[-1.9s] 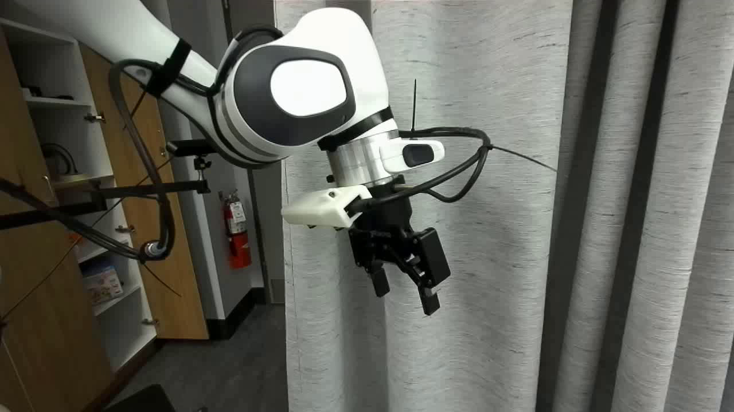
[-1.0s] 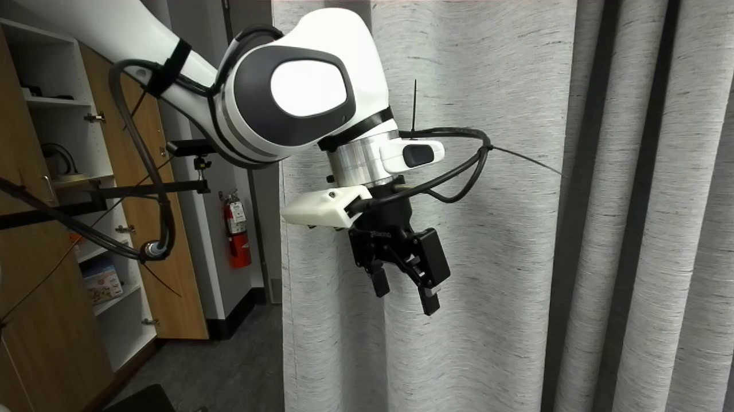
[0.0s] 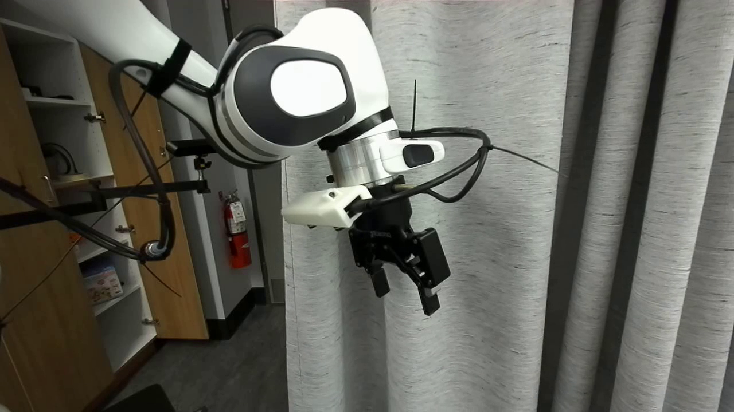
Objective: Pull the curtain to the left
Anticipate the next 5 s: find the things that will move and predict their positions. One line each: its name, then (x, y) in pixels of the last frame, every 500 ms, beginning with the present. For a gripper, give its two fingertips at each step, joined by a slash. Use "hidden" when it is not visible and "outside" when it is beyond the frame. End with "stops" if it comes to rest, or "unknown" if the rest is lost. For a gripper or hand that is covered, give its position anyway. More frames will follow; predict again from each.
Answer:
grey curtain: (508, 205) (508, 205) (508, 205) (508, 205) (508, 205) (506, 205) (501, 205) (494, 204) stops
black two-finger gripper: (383, 293)/(432, 311) (383, 293)/(432, 311) (383, 293)/(432, 311) (380, 289)/(428, 304) (370, 289)/(416, 301) (345, 285)/(390, 289) (325, 264)/(368, 258) (307, 259)/(349, 249) (295, 258)/(337, 243) (295, 268)/(337, 248) (293, 282)/(333, 256)

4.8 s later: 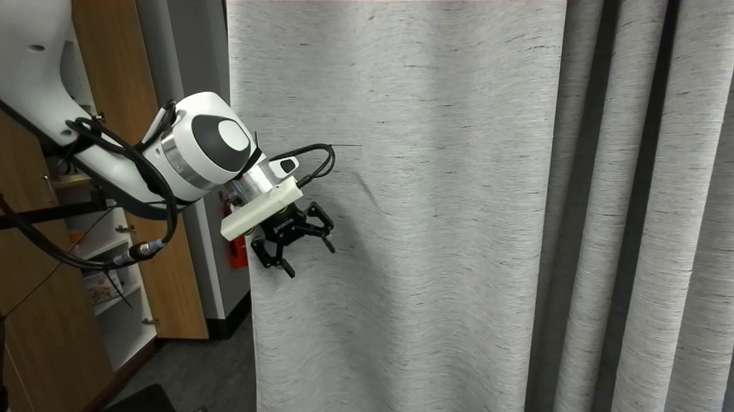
grey curtain: (489, 204) (488, 204) (499, 204) (510, 204) (514, 204) (507, 205) (509, 205) (511, 205) (514, 205) (515, 205) (508, 205)
black two-finger gripper: (292, 276)/(334, 252) (294, 292)/(333, 262) (318, 280)/(359, 254) (342, 270)/(386, 248) (368, 286)/(417, 268) (397, 314)/(454, 301) (395, 267)/(448, 254) (394, 220)/(442, 206) (404, 203)/(439, 194) (408, 200)/(429, 196) (373, 223)/(388, 221)

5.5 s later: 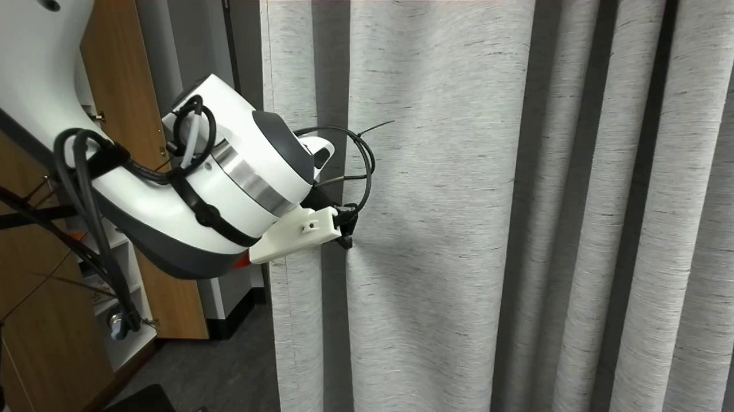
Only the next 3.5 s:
grey curtain: (501, 205) (488, 204) (456, 204) (425, 204) (398, 202) (386, 203) (390, 203) (392, 201)
black two-finger gripper: (341, 245)/(350, 245) (280, 235)/(289, 235) (216, 216)/(224, 215) (160, 201)/(168, 199) (102, 183)/(110, 181) (70, 180)/(80, 175) (71, 187)/(83, 179) (71, 188)/(84, 180)

